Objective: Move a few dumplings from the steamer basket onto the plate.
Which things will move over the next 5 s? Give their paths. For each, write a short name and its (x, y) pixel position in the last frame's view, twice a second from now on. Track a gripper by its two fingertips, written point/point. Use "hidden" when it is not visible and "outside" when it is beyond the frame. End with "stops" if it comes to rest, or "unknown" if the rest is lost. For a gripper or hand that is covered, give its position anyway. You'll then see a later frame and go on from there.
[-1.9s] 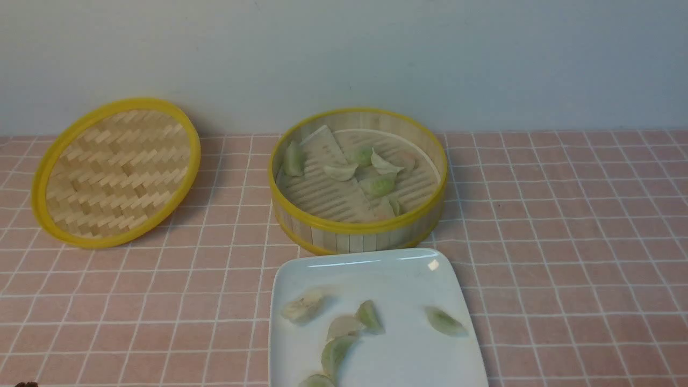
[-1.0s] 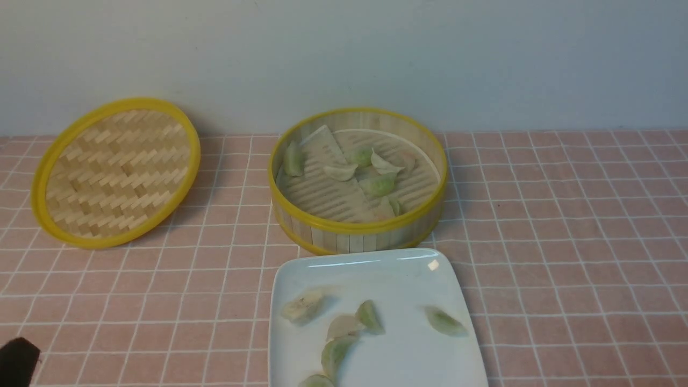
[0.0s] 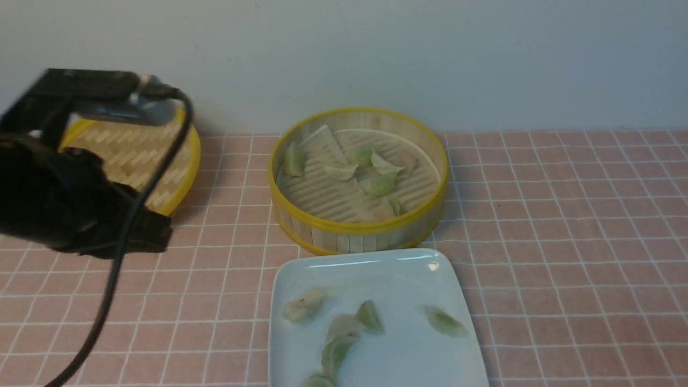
white dumpling: (340, 172) (340, 172) (340, 172) (340, 172) (341, 202) (343, 278) (348, 297) stops
green dumpling: (392, 207) (392, 207) (392, 207) (392, 207) (392, 207) hidden hidden (392, 207) (392, 207) (392, 207) (410, 239)
pink dumpling: (381, 214) (381, 214) (381, 214) (381, 214) (381, 214) (381, 214) (381, 214) (381, 214) (381, 214) (385, 214) (400, 247)
robot's left gripper: (164, 241)/(164, 241) (301, 183)/(301, 183) (333, 148)/(346, 156) (333, 164)/(352, 177) (315, 126)/(337, 139) (339, 256)/(363, 270) (343, 271)/(375, 296) (271, 174)/(271, 174) (176, 226)/(176, 226) (140, 219)/(140, 219) (138, 218)/(138, 218)
robot's right gripper: outside outside outside outside outside (687, 300)/(687, 300) (633, 243)/(633, 243) (484, 151)/(485, 150) (389, 194)/(414, 184) (375, 215)/(396, 210) (380, 143)/(405, 138)

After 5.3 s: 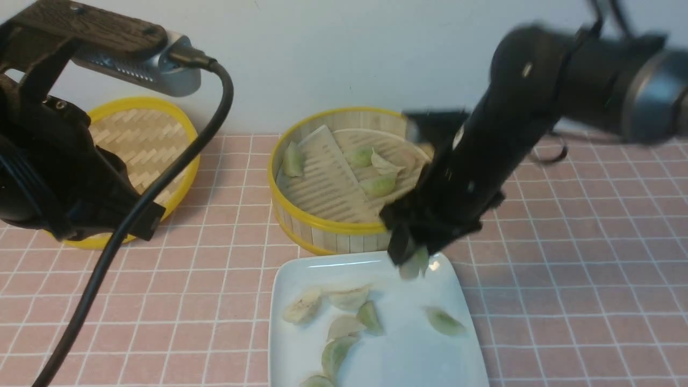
green dumpling: (420, 258) (401, 305) stops
pink dumpling: (410, 267) (400, 327) stops
robot's left gripper: (137, 218)/(137, 218) (136, 217)/(136, 217) (132, 216)/(132, 216) (159, 214)/(159, 214) (126, 209)/(126, 209) outside outside outside outside stops
robot's right gripper: (397, 253)/(422, 247) (371, 302)/(410, 287) (464, 207)/(467, 206) outside outside outside outside outside outside outside outside

